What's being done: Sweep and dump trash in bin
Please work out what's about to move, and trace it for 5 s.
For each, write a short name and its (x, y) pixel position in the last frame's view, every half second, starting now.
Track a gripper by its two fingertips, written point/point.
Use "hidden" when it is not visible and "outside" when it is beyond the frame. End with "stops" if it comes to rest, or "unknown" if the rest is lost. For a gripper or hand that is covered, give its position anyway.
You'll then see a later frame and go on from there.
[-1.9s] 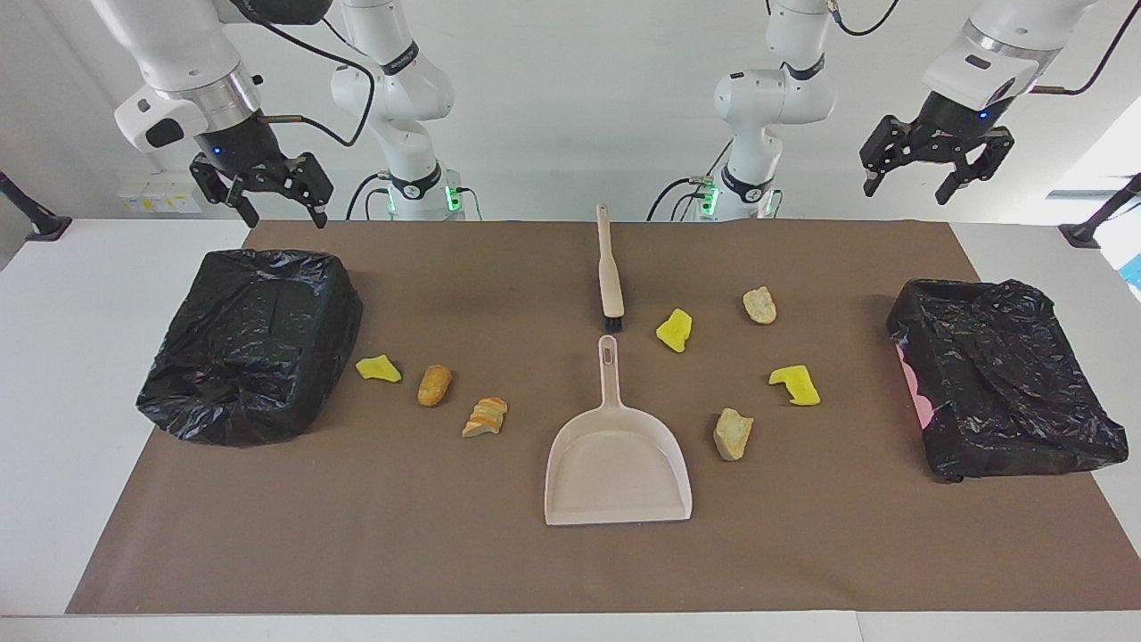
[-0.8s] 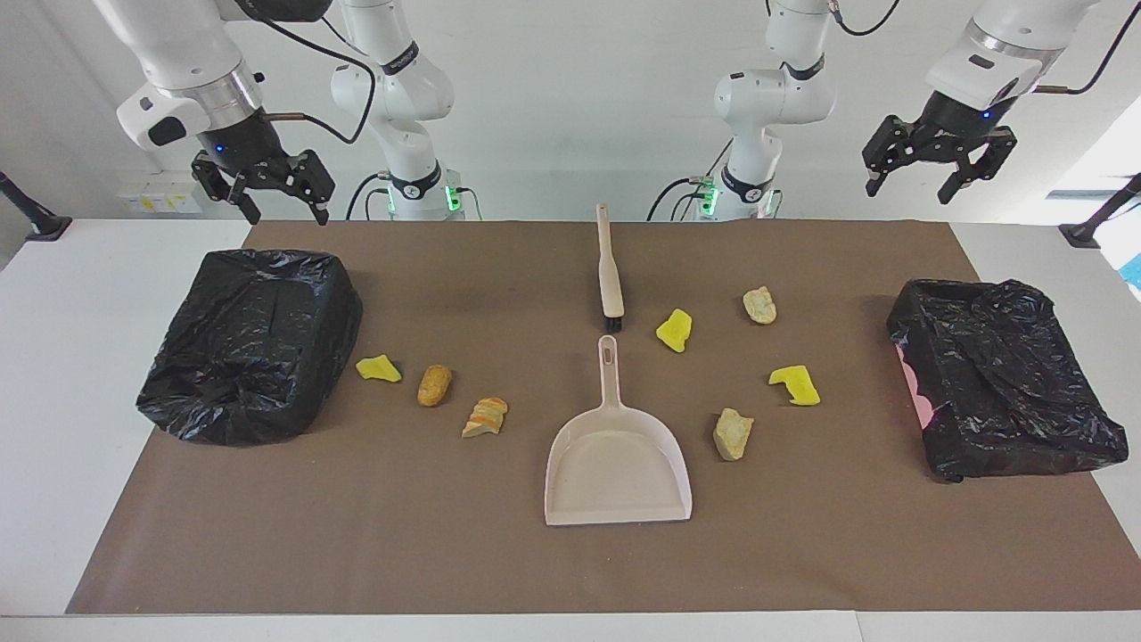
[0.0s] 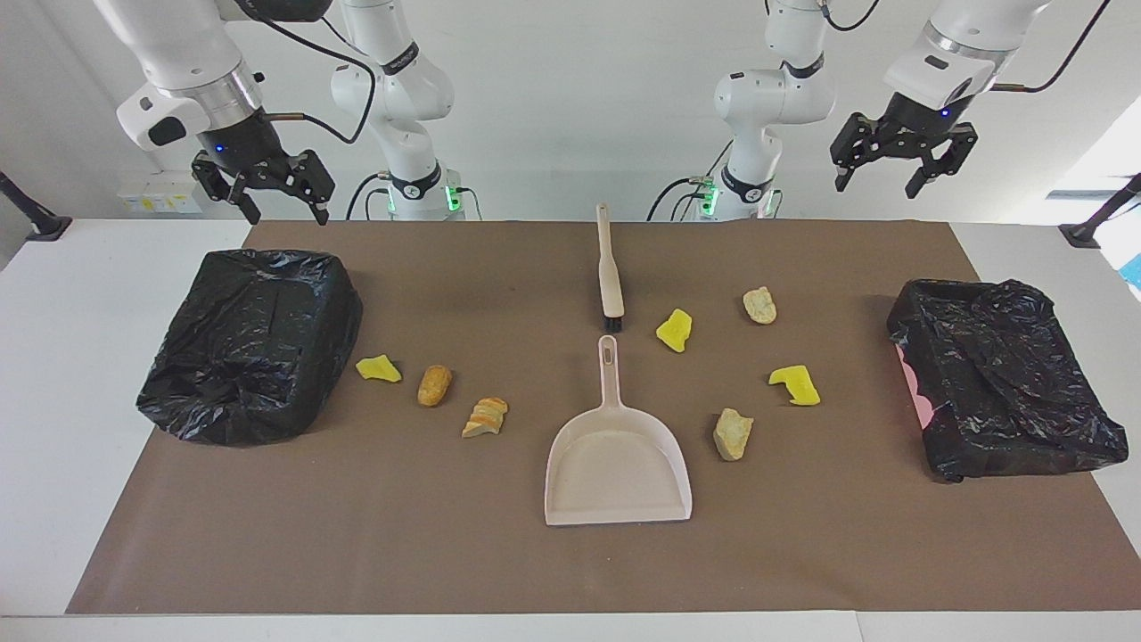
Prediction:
beige hand brush: (610, 271) (610, 271) (610, 271) (610, 271) (610, 271) hidden hidden hidden hidden (687, 273) (750, 272)
robot's left gripper: (845, 187)/(910, 193) (765, 182)/(825, 188) (662, 212)/(713, 216) (612, 227)/(657, 232) (585, 225)/(626, 231) (588, 230)/(624, 235) (597, 234)/(615, 237) (600, 235)/(612, 237) (625, 234)/(637, 235) (689, 226)/(701, 224) (735, 236)/(747, 230)
robot's right gripper: (259, 221)/(322, 221) (258, 220)/(321, 222) (333, 282)/(398, 276) (449, 338)/(508, 327) (528, 369)/(583, 363) (579, 382)/(626, 375) (598, 386)/(616, 383) (588, 386)/(622, 381) (595, 386)/(611, 384) (572, 389)/(588, 385) (521, 385)/(536, 376)

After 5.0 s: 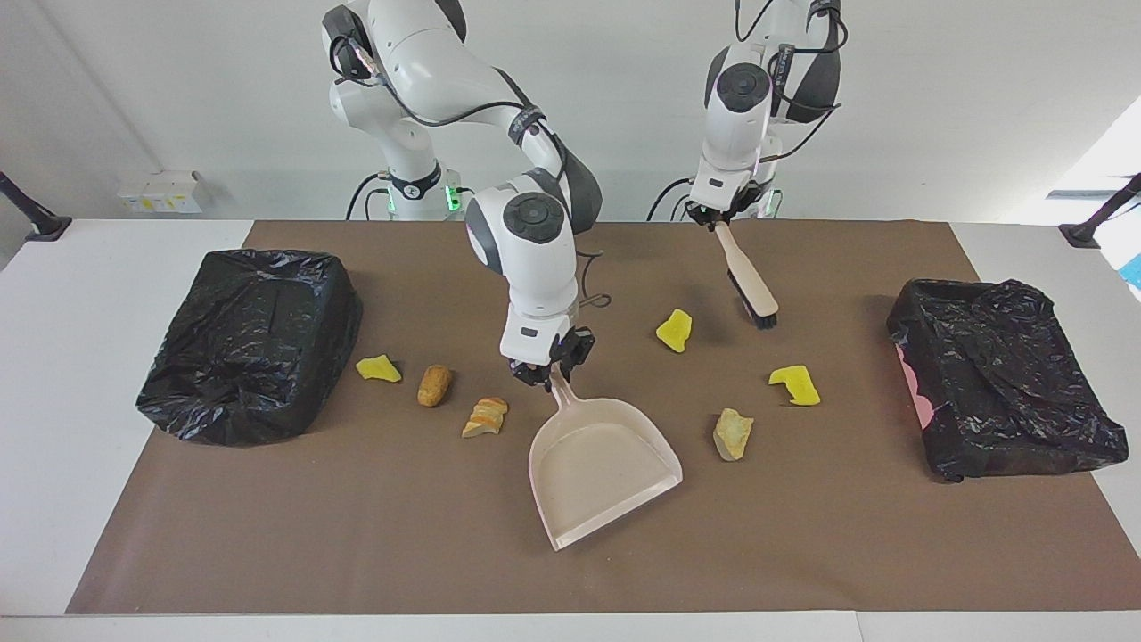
pale pink dustpan: (601, 457) (582, 440) (574, 390) (576, 355) (582, 348) stops
beige hand brush: (745, 271) (794, 278) (764, 285) (738, 292) (742, 293) (731, 293) (697, 302) (676, 310) (625, 309) (728, 336) (814, 355)
yellow and green sponge piece: (674, 330) (674, 330) (674, 330) (674, 330) (674, 330) (674, 330) (662, 334) (642, 342) (582, 354) stops
small bread chunk: hidden (759, 305) (746, 311) (728, 324) (720, 330) (716, 331) (695, 341) (671, 349) (604, 363) stops
robot's left gripper: (731, 235)/(743, 230) (751, 237)/(761, 231) (729, 248)/(739, 243) (699, 251)/(711, 247) (701, 252)/(712, 247) (701, 247)/(712, 242) (656, 269)/(666, 265) (596, 260)/(607, 261) (634, 271)/(646, 271) (731, 298)/(744, 296) (816, 311)/(829, 309)
robot's right gripper: (525, 385)/(540, 377) (514, 373)/(526, 361) (506, 360)/(512, 346) (518, 341)/(519, 327) (524, 348)/(523, 334) (523, 346)/(522, 332) (521, 343)/(522, 329) (530, 341)/(531, 327) stops

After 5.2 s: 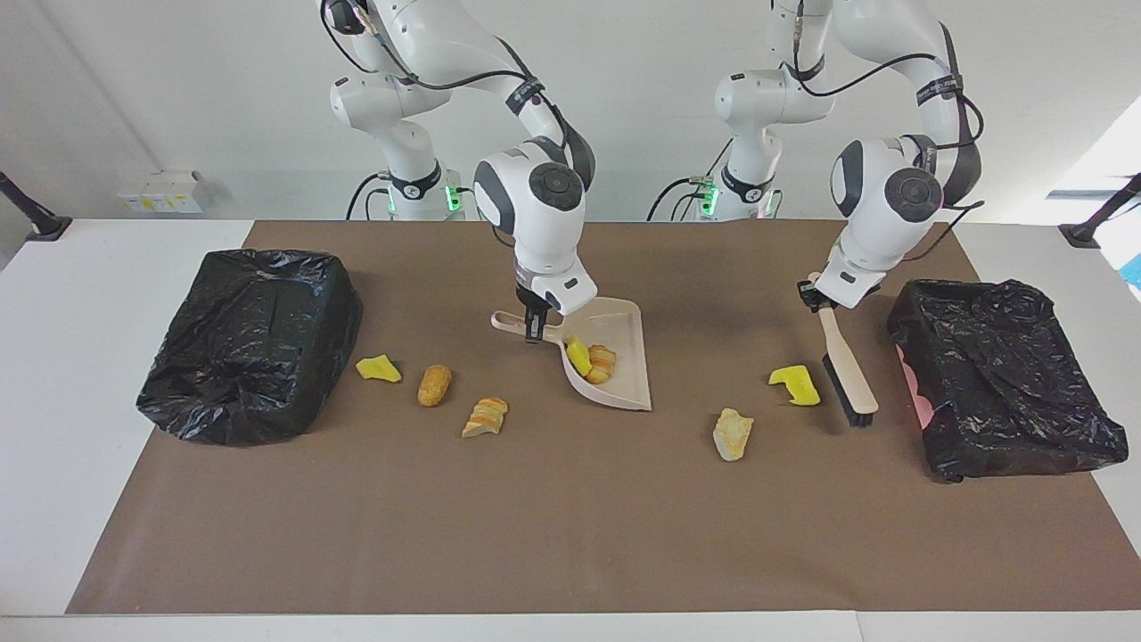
pale pink dustpan: (588, 350) (588, 350) (588, 351) (588, 352) (585, 355) (583, 357) (582, 356) (579, 355) (581, 353) (581, 353) (552, 357)
beige hand brush: (845, 362) (784, 349) (734, 340) (674, 321) (669, 315) (735, 356) (755, 394) (730, 396) (677, 372) (644, 357) (639, 327)
yellow and green sponge piece: (578, 355) (578, 355) (578, 357) (578, 357) (575, 359) (570, 360) (569, 359) (565, 357) (567, 355) (568, 353) (539, 360)
small bread chunk: (599, 364) (599, 364) (599, 366) (594, 366) (584, 368) (579, 369) (578, 369) (574, 367) (576, 365) (577, 364) (550, 370)
L-shaped yellow sponge piece: (795, 383) (759, 377) (707, 371) (645, 353) (606, 342) (606, 348) (605, 347) (603, 346) (606, 344) (606, 341) (579, 343)
large pale bread chunk: (733, 433) (733, 433) (733, 433) (733, 433) (733, 433) (733, 433) (722, 429) (701, 421) (647, 398) (617, 380) (590, 382)
robot's left gripper: (810, 303)/(823, 302) (750, 294)/(763, 294) (693, 283)/(706, 284) (627, 262)/(639, 264) (653, 258)/(666, 259) (717, 294)/(731, 294) (768, 352)/(782, 354) (733, 340)/(746, 344) (662, 313)/(675, 316) (638, 298)/(651, 301) (645, 285)/(658, 286)
robot's right gripper: (532, 341)/(533, 328) (532, 341)/(533, 328) (532, 341)/(533, 328) (531, 341)/(533, 328) (525, 340)/(528, 327) (523, 335)/(527, 322) (523, 335)/(527, 322) (519, 332)/(524, 319) (523, 328)/(528, 316) (523, 328)/(529, 315) (509, 331)/(515, 318)

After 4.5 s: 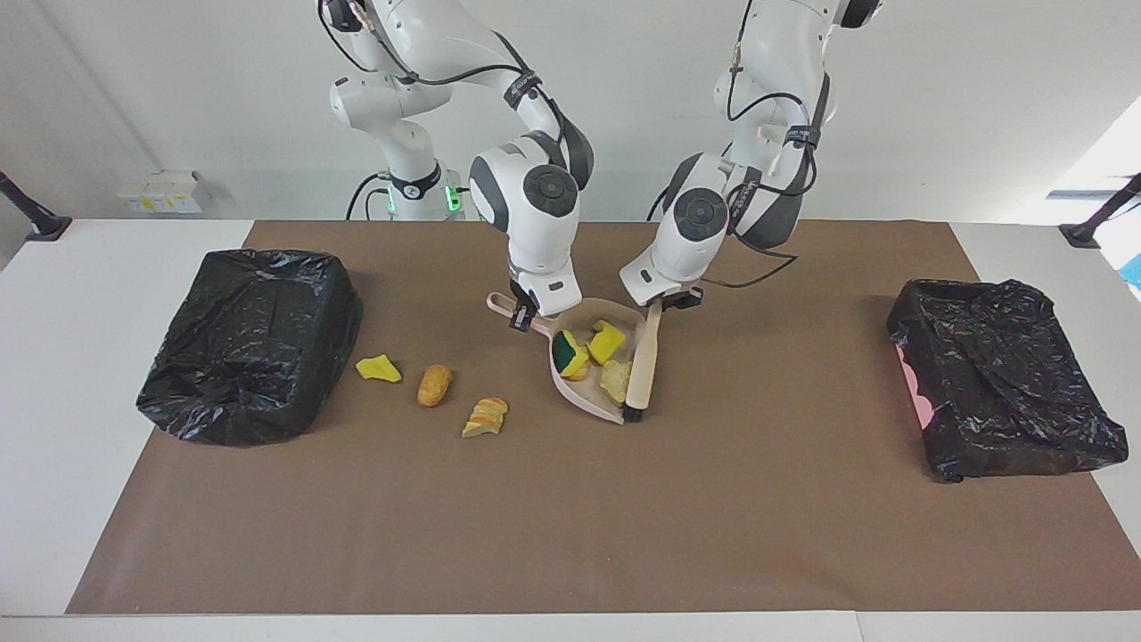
pale pink dustpan: (581, 353) (553, 357) (524, 361) (496, 364) (417, 361) (277, 349) (199, 304) (191, 291) (185, 278) (182, 274) (166, 256)
beige hand brush: (644, 357) (639, 327) (634, 297) (629, 273) (616, 263) stops
yellow and green sponge piece: (569, 353) (539, 360) (509, 366) (480, 371) (395, 367) (249, 353) (168, 306) (195, 310) (213, 309) (223, 308) (275, 300)
small bread chunk: (578, 364) (550, 370) (523, 377) (496, 381) (413, 376) (268, 364) (190, 318) (214, 311) (232, 309) (241, 312) (282, 291)
L-shaped yellow sponge piece: (606, 341) (579, 343) (552, 345) (525, 345) (445, 340) (306, 332) (229, 288) (247, 281) (249, 286) stops
large pale bread chunk: (617, 380) (590, 382) (564, 384) (537, 385) (454, 381) (308, 373) (232, 327) (249, 323) (273, 331) stops
robot's left gripper: (638, 298)/(651, 301) (645, 285)/(658, 286) (638, 267)/(650, 265) (601, 230)/(612, 229) (597, 225)/(609, 225) (588, 229)/(617, 230) (645, 254)/(696, 259) (793, 224)/(857, 231) (847, 207)/(915, 214) (858, 214)/(926, 221) (861, 200)/(930, 207)
robot's right gripper: (523, 328)/(529, 315) (509, 331)/(515, 318) (478, 347)/(483, 332) (405, 354)/(410, 338) (273, 348)/(282, 332) (160, 317)/(169, 302) (92, 273)/(101, 258) (119, 270)/(127, 254) (77, 229)/(88, 214) (60, 209)/(73, 195) (99, 225)/(111, 211)

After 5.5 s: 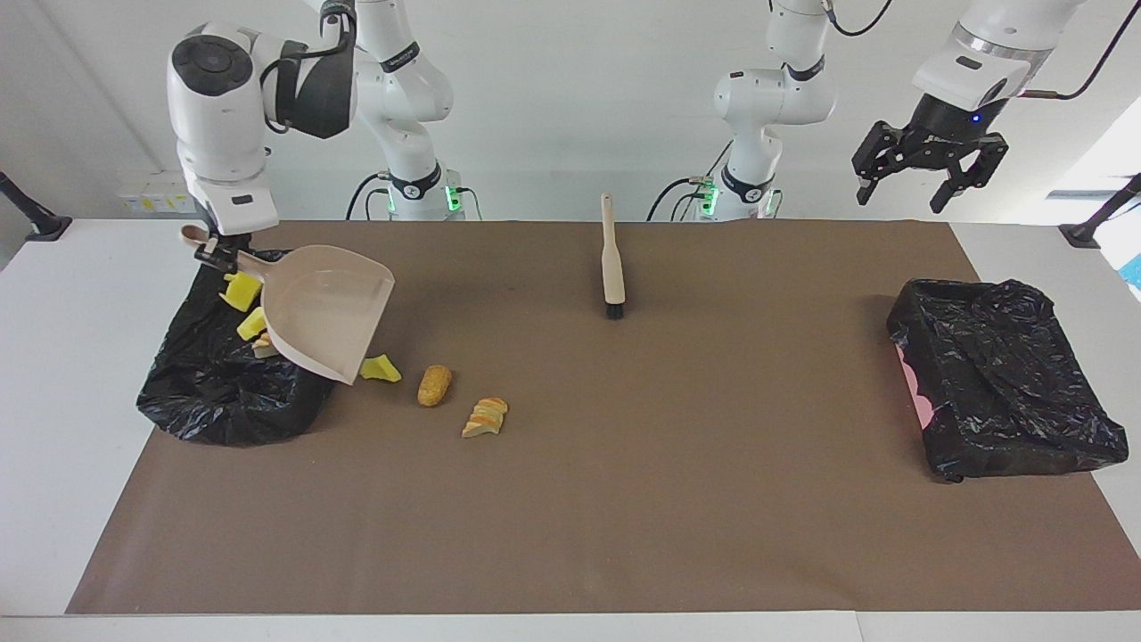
pale pink dustpan: (314, 307) (415, 348) (507, 387) (552, 402) (594, 414) (604, 418) stops
robot's left gripper: (867, 201)/(935, 207) (867, 201)/(936, 207) (866, 200)/(935, 207) (862, 199)/(930, 206) (861, 199)/(929, 206) (856, 199)/(923, 207) (805, 238)/(869, 248) (683, 298)/(740, 307) (607, 338)/(658, 342) (594, 358)/(644, 360) (592, 362)/(633, 363)
robot's right gripper: (228, 270)/(238, 256) (359, 315)/(370, 303) (445, 331)/(458, 322) (529, 336)/(545, 332) (597, 352)/(613, 352) (582, 348)/(630, 349) (576, 300)/(626, 300) (582, 257)/(626, 256) (586, 232)/(627, 233) (591, 230)/(625, 231) (600, 232)/(611, 233)

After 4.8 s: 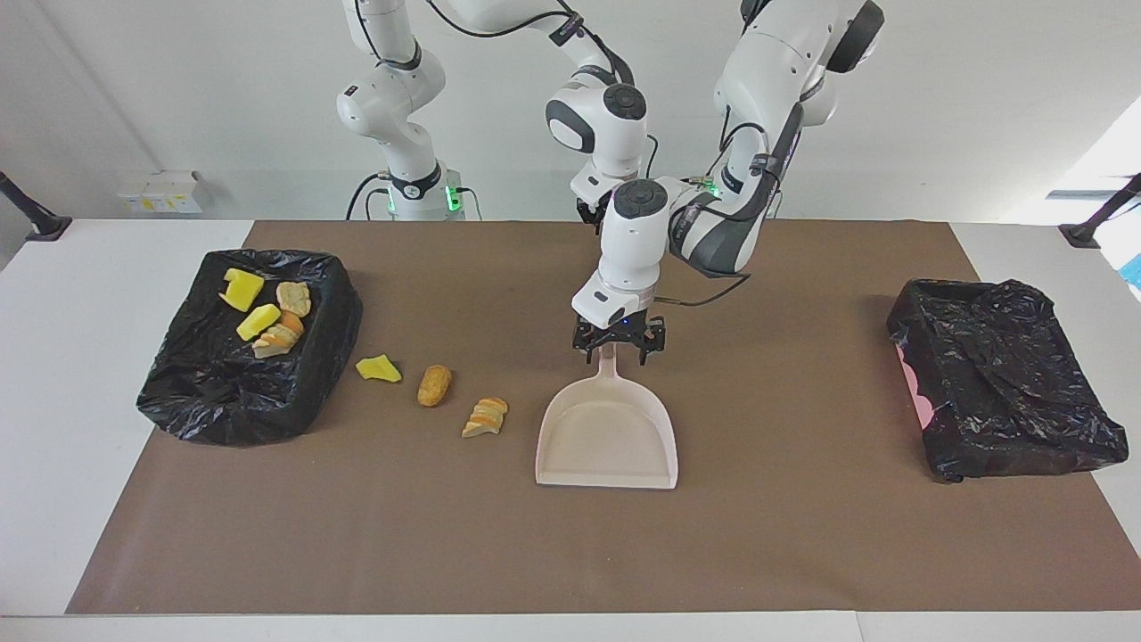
pale pink dustpan: (606, 419) (610, 421) (620, 412) (618, 399) (605, 391) (599, 391) (588, 383) stops
beige hand brush: (611, 260) (581, 269) (507, 294) (423, 313) (364, 326) (362, 344) (431, 363) (528, 354) (504, 362) (482, 378) (497, 394)
small yellow sponge wedge: (378, 369) (378, 369) (378, 369) (378, 369) (378, 369) (384, 369) (443, 372) (541, 362) (523, 377) (506, 395) (512, 408)
oval golden bread roll: (433, 385) (433, 385) (433, 385) (433, 385) (433, 385) (433, 385) (459, 388) (568, 378) (585, 386) (597, 392) (597, 392)
striped croissant piece: (485, 417) (485, 417) (485, 417) (485, 417) (485, 417) (485, 417) (489, 418) (546, 426) stops
robot's left gripper: (590, 362)/(638, 363) (603, 365)/(619, 365) (631, 351)/(647, 354) (660, 345)/(673, 354) (654, 346)/(663, 359) (647, 349)/(655, 361) (639, 342)/(647, 355) stops
robot's right gripper: (601, 232)/(614, 233) (584, 236)/(595, 237) (539, 246)/(551, 249) (445, 264)/(457, 269) (372, 277)/(385, 281) (390, 309)/(403, 312) (454, 327)/(467, 327) (515, 312)/(528, 308) (515, 304)/(527, 300) (457, 332)/(470, 328) (463, 359)/(477, 355)

